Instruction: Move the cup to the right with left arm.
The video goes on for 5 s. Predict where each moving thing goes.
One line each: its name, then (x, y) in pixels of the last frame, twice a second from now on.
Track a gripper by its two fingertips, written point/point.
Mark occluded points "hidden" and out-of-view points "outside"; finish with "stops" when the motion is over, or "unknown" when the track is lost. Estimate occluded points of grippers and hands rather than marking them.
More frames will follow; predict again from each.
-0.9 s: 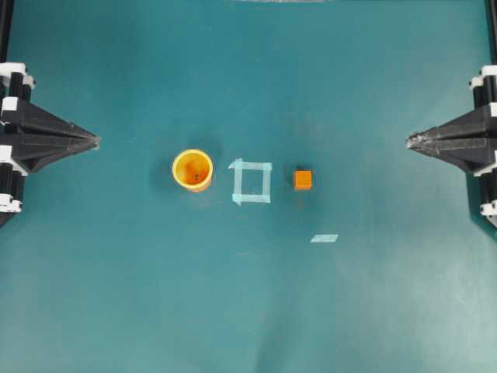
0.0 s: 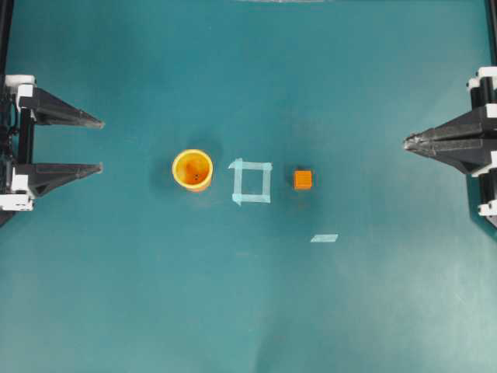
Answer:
orange cup: (193, 170) (194, 171) (195, 172) (205, 171) (214, 171) (216, 170) (221, 164) (251, 155) (297, 154) (345, 151) (376, 150)
robot's left gripper: (99, 117)/(96, 170) (126, 135)/(126, 181) (180, 152)/(179, 194) (195, 153)/(195, 194) (218, 151)/(218, 194) (224, 150)/(225, 196) (227, 149)/(227, 188) (258, 136)/(259, 178) (306, 136)/(308, 178) (351, 135)/(353, 176) (393, 134)/(395, 175)
robot's right gripper: (417, 155)/(415, 136) (416, 156)/(414, 136) (425, 149)/(424, 129) (432, 146)/(430, 126) stops

